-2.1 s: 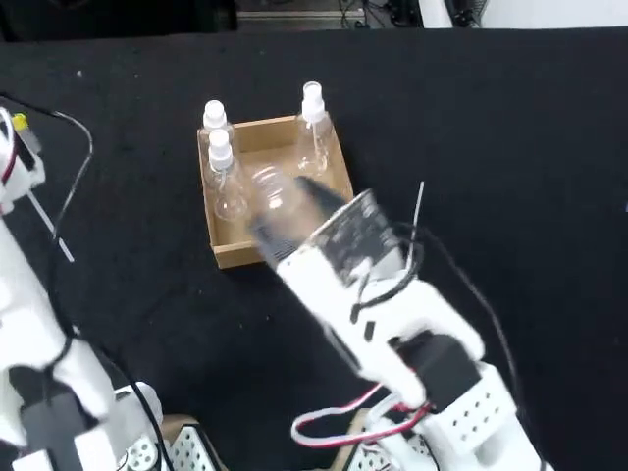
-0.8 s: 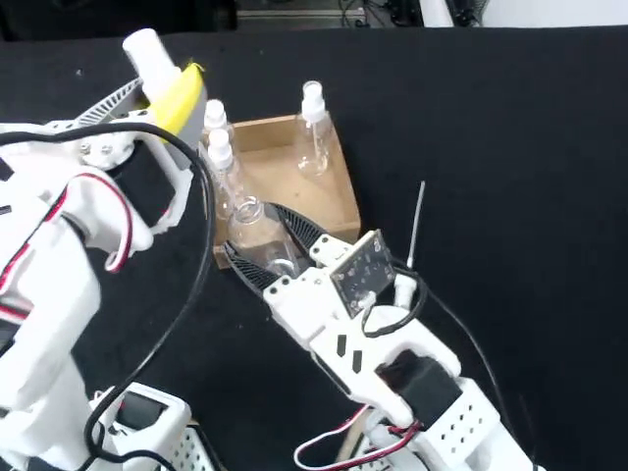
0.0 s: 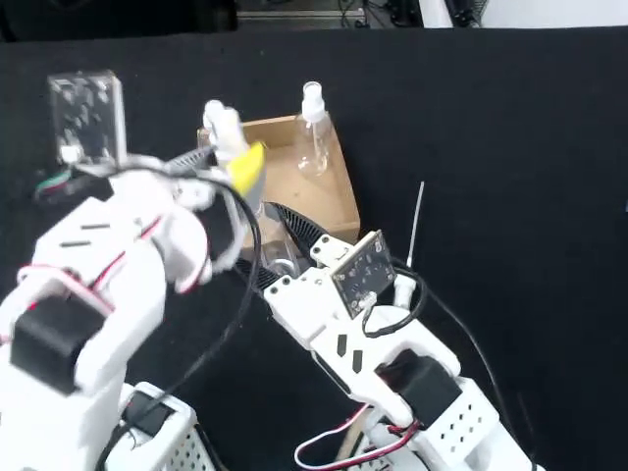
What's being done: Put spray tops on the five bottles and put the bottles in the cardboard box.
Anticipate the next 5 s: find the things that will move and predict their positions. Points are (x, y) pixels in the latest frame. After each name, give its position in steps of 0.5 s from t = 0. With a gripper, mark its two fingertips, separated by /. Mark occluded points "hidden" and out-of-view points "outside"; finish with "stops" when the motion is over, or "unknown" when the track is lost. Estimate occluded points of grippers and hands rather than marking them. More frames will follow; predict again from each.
clear plastic bottle: (265, 241) (265, 241) (286, 234) (327, 203) (347, 187) (330, 189) (326, 188) (324, 188) (321, 188) (317, 187) (311, 187)
white spray top with tube: (235, 152) (249, 192) (268, 190) (321, 154) (351, 139) (335, 145) (330, 147) (328, 148) (326, 148) (329, 148) (341, 147)
left gripper: (223, 145)/(261, 143) (232, 189)/(295, 208) (188, 198)/(259, 216) (110, 206)/(142, 208) (80, 216)/(88, 210) (94, 228)/(101, 221) (98, 234)/(105, 228) stops
right gripper: (225, 243)/(267, 203) (225, 243)/(267, 203) (246, 229)/(290, 197) (293, 188)/(341, 170) (317, 165)/(369, 157) (302, 168)/(353, 157) (298, 168)/(348, 157) (297, 168)/(345, 157) (297, 168)/(342, 157) (297, 168)/(342, 156) (297, 167)/(347, 155)

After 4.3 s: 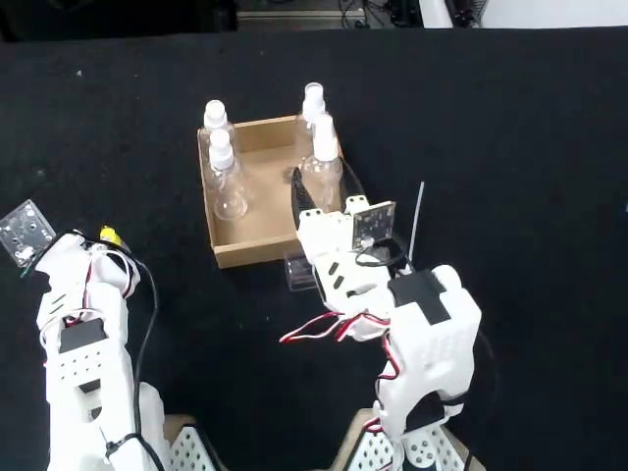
clear plastic bottle: (320, 187) (313, 187) (307, 187) stops
white spray top with tube: (325, 148) (336, 147) (347, 146) (356, 145) (356, 145) (356, 145) (356, 145) hidden hidden hidden hidden
right gripper: (296, 168)/(341, 157) (297, 167)/(345, 155) (298, 166)/(350, 153) (301, 162)/(357, 149) (316, 146)/(370, 141) (308, 153)/(353, 168) (275, 167)/(327, 196) (272, 159)/(322, 198) (272, 157)/(320, 200) (279, 168)/(322, 204) (284, 174)/(320, 204)

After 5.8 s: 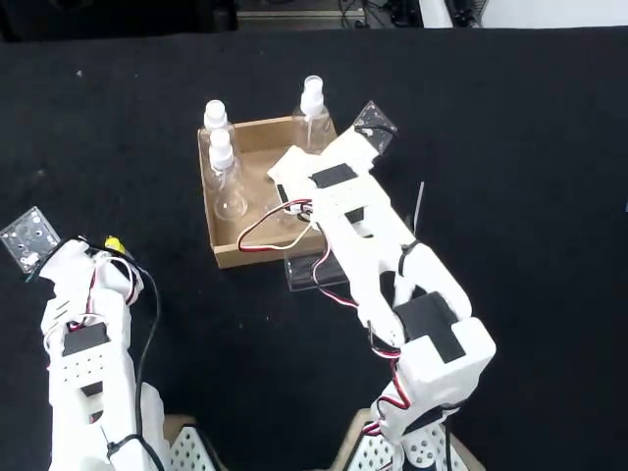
clear plastic bottle: (304, 184) (306, 176) (308, 174) (314, 170) (375, 155) (455, 140) (486, 144) (505, 152) (513, 169) (518, 189) (527, 204)
white spray top with tube: hidden (358, 131) (361, 127) (366, 115) (423, 77) (489, 84) (513, 93) (527, 102) (534, 125) (539, 150) (551, 172)
right gripper: (287, 174)/(318, 200) (291, 160)/(325, 189) (293, 159)/(328, 187) (295, 157)/(331, 183) (351, 152)/(394, 165) (431, 136)/(487, 139) (462, 134)/(517, 139) (481, 136)/(531, 145) (493, 151)/(540, 164) (502, 170)/(549, 186) (511, 186)/(559, 206)

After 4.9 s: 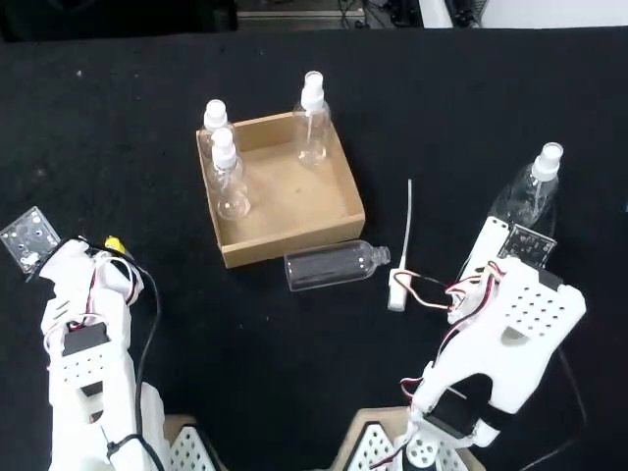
clear plastic bottle: (522, 204) (544, 203) (574, 207) (587, 210) (584, 210) (578, 208) (574, 207) (575, 206) (575, 205) (577, 203) (583, 203)
white spray top with tube: (544, 171) (579, 175) (609, 195) hidden hidden hidden hidden hidden hidden hidden hidden
right gripper: (510, 185)/(555, 203) (513, 188)/(575, 215) (515, 187)/(583, 220) (538, 174)/(601, 208) (567, 159)/(622, 194) (573, 166)/(610, 210) (578, 172)/(603, 223) (578, 176)/(600, 229) (572, 179)/(593, 226) (572, 181)/(591, 218) (581, 181)/(600, 215)

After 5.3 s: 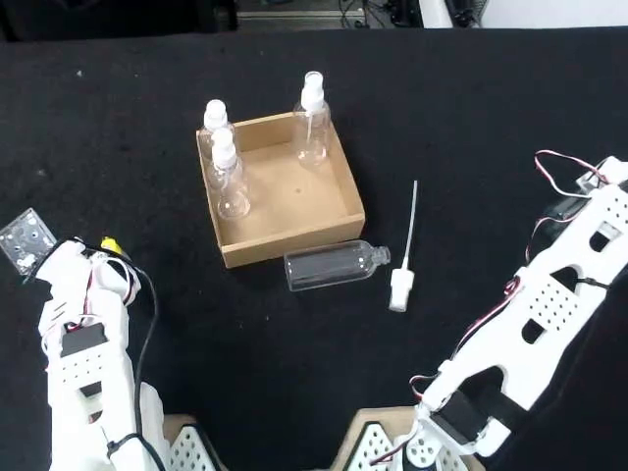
clear plastic bottle: (586, 203) (592, 204) (606, 203) (604, 200) (589, 200) (591, 209) (593, 225) (589, 228) (586, 232) (583, 235) (574, 241)
white spray top with tube: hidden hidden hidden hidden hidden (616, 191) (610, 217) (613, 216) (615, 214) (617, 213) (612, 217)
right gripper: (586, 182)/(605, 213) (599, 177)/(618, 208) outside outside (591, 161)/(623, 191) (584, 178)/(620, 210) (593, 192)/(626, 226) (592, 195)/(625, 231) (591, 198)/(624, 236) (591, 201)/(623, 241) (580, 208)/(619, 247)

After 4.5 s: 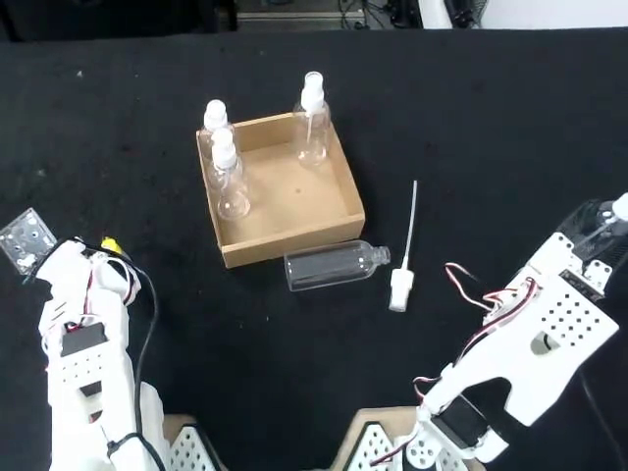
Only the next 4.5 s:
clear plastic bottle: (583, 235) (574, 241) (570, 249) (597, 240) (604, 231) (609, 219) (611, 218) (612, 218) (607, 217) (591, 214)
white spray top with tube: (617, 213) (612, 217) (606, 224) (610, 234) (616, 227) (590, 162) (595, 162) (599, 162) (597, 161) (581, 156)
right gripper: (591, 201)/(623, 241) (580, 208)/(619, 247) (572, 222)/(610, 258) (564, 230)/(624, 274) (566, 227)/(616, 257) (605, 170)/(626, 203) (600, 191)/(626, 210) (596, 207)/(626, 216) (586, 210)/(625, 213) (572, 208)/(612, 208)

